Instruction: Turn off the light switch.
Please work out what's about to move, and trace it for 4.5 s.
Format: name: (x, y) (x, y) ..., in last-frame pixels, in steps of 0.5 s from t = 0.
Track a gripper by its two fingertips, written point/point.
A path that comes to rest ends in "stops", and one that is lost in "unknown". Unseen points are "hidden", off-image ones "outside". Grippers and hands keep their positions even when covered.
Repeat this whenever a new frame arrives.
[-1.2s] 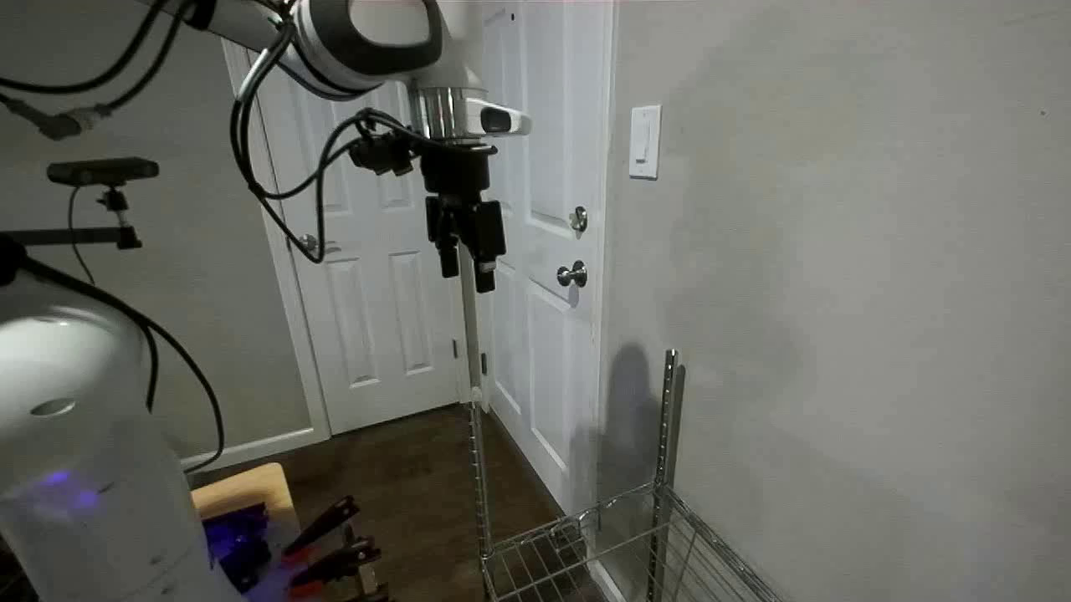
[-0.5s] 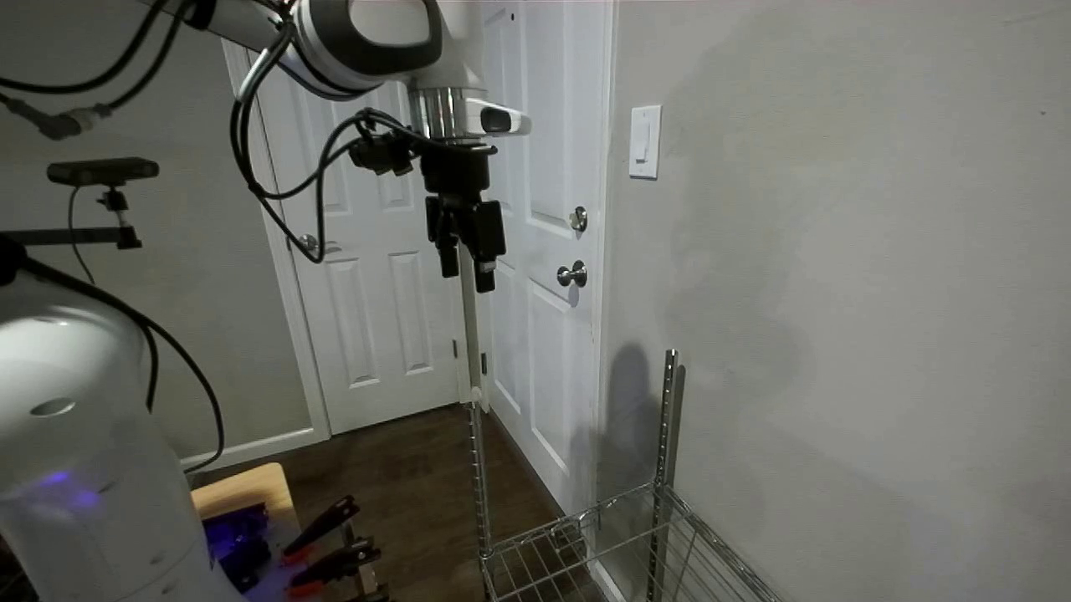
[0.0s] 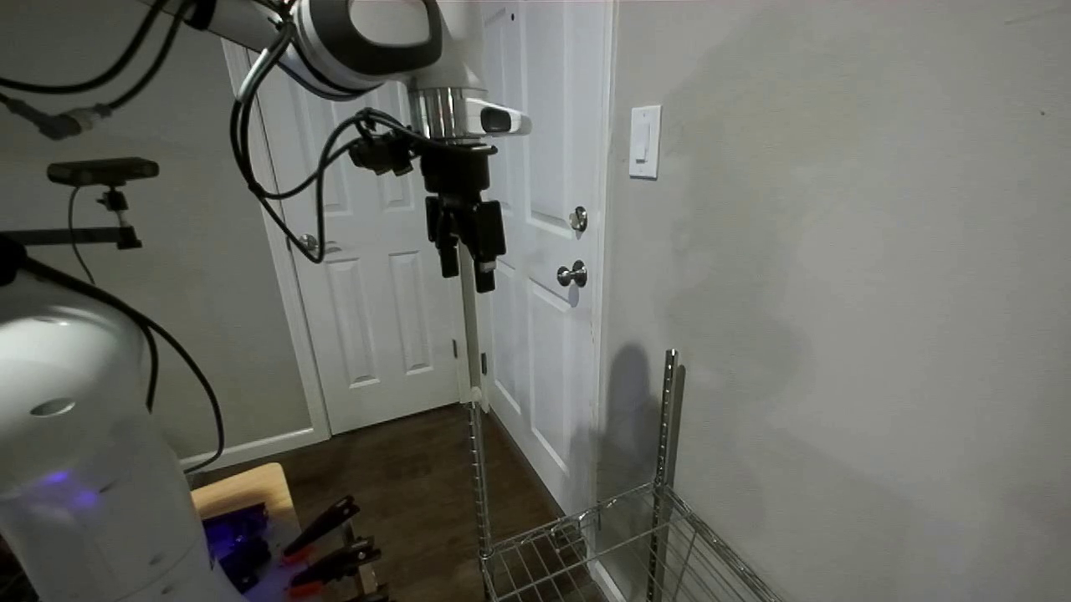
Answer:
black two-finger gripper: (450, 274)/(485, 289) (479, 269)/(517, 281) (507, 264)/(549, 273) (542, 240)/(580, 243) (576, 216)/(612, 213) (596, 199)/(613, 195) (608, 183)/(615, 180) (617, 174)/(622, 171) (626, 168)/(631, 165) (635, 161)/(640, 159)

